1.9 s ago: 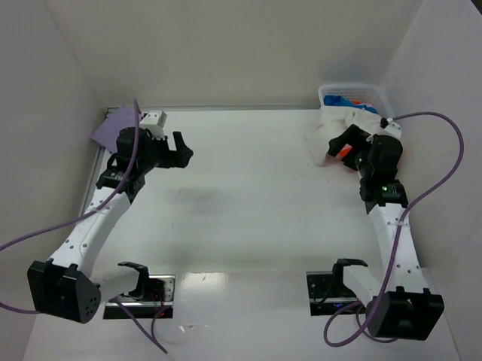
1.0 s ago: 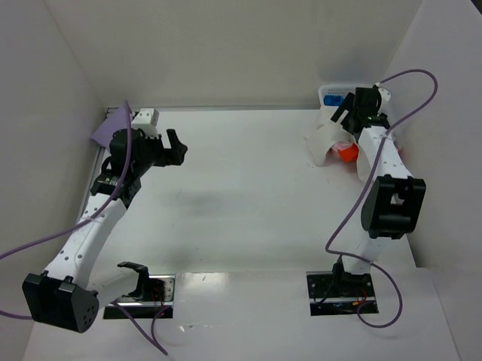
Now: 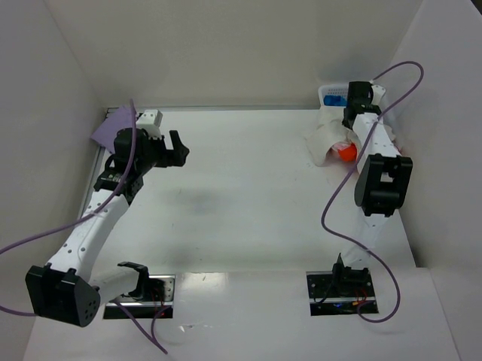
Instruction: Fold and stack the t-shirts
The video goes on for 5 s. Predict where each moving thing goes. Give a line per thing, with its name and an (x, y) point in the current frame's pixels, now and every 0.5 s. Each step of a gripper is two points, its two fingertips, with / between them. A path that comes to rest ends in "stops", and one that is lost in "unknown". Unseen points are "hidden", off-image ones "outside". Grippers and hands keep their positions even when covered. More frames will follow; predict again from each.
white t-shirt: (348, 139) (320, 109) (277, 164) (278, 175) (279, 187) (280, 194) (280, 194) (278, 195) (270, 173) (252, 145) (238, 149)
robot's left gripper: (164, 148)/(188, 149) (198, 139)/(213, 154) (241, 155)/(252, 171) (254, 168)/(265, 184) (244, 184)/(261, 196) (234, 194)/(252, 202) (234, 206)/(248, 211) (241, 209)/(243, 210) (229, 174)/(229, 174) (167, 117)/(167, 117) (163, 131)/(163, 131)
robot's right gripper: (355, 127)/(355, 127) (327, 78)/(327, 78) (297, 116)/(297, 116) (295, 143)/(295, 143) (303, 149)/(304, 149) (308, 156)/(309, 156) (308, 156)/(310, 156) (308, 158)/(310, 158) (311, 154)/(313, 155) (320, 111)/(322, 111) (310, 122)/(313, 123)

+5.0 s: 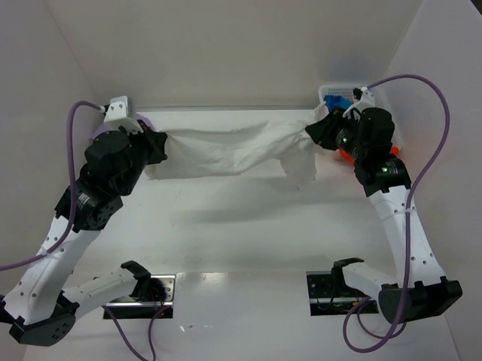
white t-shirt: (237, 150) (222, 186) (218, 189) (218, 189) (219, 189) (221, 191) (222, 187) (220, 165) (210, 148) (191, 184) (177, 207)
robot's left gripper: (164, 133)/(164, 133) (177, 148)/(177, 148) (176, 161)/(176, 161) (177, 162)/(177, 162) (176, 162)/(176, 162) (175, 166)/(179, 166) (177, 169)/(177, 169) (137, 130)/(137, 130) (97, 127)/(97, 127) (107, 119)/(107, 119) (146, 129)/(146, 129)
robot's right gripper: (307, 126)/(311, 127) (293, 146)/(308, 149) (287, 163)/(305, 171) (276, 173)/(293, 180) (283, 177)/(285, 178) (283, 173)/(283, 173) (284, 172)/(284, 172) (306, 90)/(306, 90) (347, 76)/(347, 76) (371, 46)/(371, 46) (292, 141)/(301, 145)

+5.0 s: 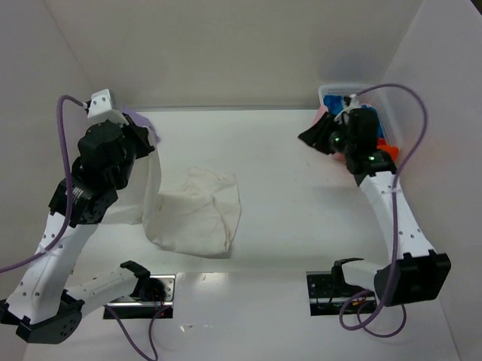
white t-shirt: (177, 207) (179, 209) (180, 209) (180, 209) (180, 209) (187, 199) (209, 167) (224, 132) (229, 125) (238, 127) (240, 118)
robot's left gripper: (146, 128)/(146, 128) (149, 135)/(149, 135) (151, 140)/(151, 140) (147, 142)/(147, 142) (145, 143)/(145, 143) (145, 144)/(145, 144) (134, 136)/(134, 136) (109, 96)/(109, 96) (103, 89)/(103, 89) (111, 89)/(111, 89) (107, 76)/(107, 76)
robot's right gripper: (299, 135)/(306, 138) (235, 179)/(254, 180) (214, 211)/(233, 210) (209, 213)/(222, 212) (207, 218)/(219, 216) (213, 220)/(213, 220) (251, 120)/(251, 120) (309, 53)/(309, 53) (357, 71)/(357, 71) (360, 73)/(360, 73) (364, 58)/(364, 58)

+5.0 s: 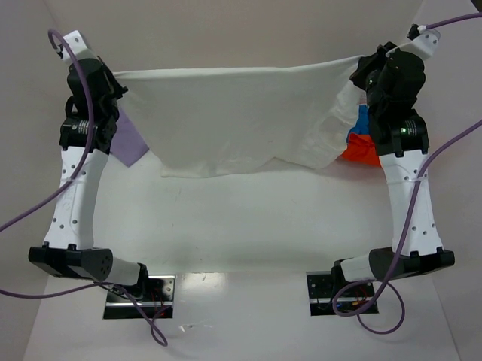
white t-shirt: (240, 117) (237, 120) (234, 184) (230, 205) (230, 191) (226, 180) (226, 178) (227, 172) (227, 186) stops
robot's left gripper: (107, 76)/(107, 76) (54, 92)/(54, 92) (32, 125)/(32, 125) (101, 127)/(101, 127) (127, 129)/(127, 129) (131, 112)/(131, 112) (132, 114)/(132, 114) (130, 114)/(130, 114) (130, 136)/(130, 136) (129, 145)/(129, 145) (131, 156)/(131, 156)
robot's right gripper: (364, 58)/(364, 58) (407, 69)/(407, 69) (425, 93)/(425, 93) (338, 127)/(338, 127) (319, 131)/(319, 131) (309, 120)/(309, 120) (306, 111)/(306, 111) (303, 103)/(303, 103) (301, 132)/(301, 132) (303, 139)/(303, 139) (302, 149)/(302, 149)

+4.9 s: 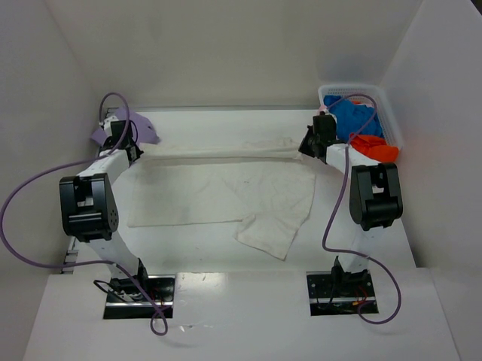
robot's left gripper: (131, 156)/(131, 156) (125, 156)/(131, 152) (123, 147)/(142, 136) (140, 152)/(157, 143) (141, 156)/(158, 148) (139, 156)/(153, 149) (149, 151)/(163, 145) (183, 142)/(198, 141) (195, 142)/(210, 141) (203, 148)/(217, 148) (206, 156)/(219, 156)
robot's right gripper: (302, 149)/(302, 149) (303, 154)/(307, 156) (294, 132)/(306, 137) (285, 143)/(297, 147) (280, 144)/(291, 147) (281, 146)/(281, 146) (282, 153)/(282, 153) (269, 174)/(269, 174) (270, 184)/(275, 185) (261, 167)/(279, 172) (260, 166)/(273, 169)

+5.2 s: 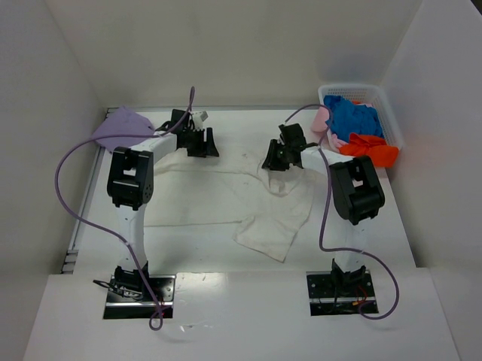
robot's left gripper: (206, 156)/(219, 156) (206, 156)/(218, 155) (207, 156)/(218, 155) (207, 156)/(218, 155) (207, 156)/(218, 155) (206, 156)/(219, 155) (206, 156)/(220, 155) (205, 156)/(220, 155) (160, 151)/(177, 144) (138, 164)/(154, 153) (141, 169)/(155, 159)
robot's right gripper: (263, 167)/(267, 168) (253, 176)/(254, 177) (245, 183)/(257, 184) (257, 182)/(265, 184) (264, 202)/(267, 203) (265, 191)/(265, 191) (261, 200)/(261, 200) (259, 204)/(260, 204) (287, 165)/(297, 170) (291, 175)/(303, 181) (298, 180)/(299, 181)

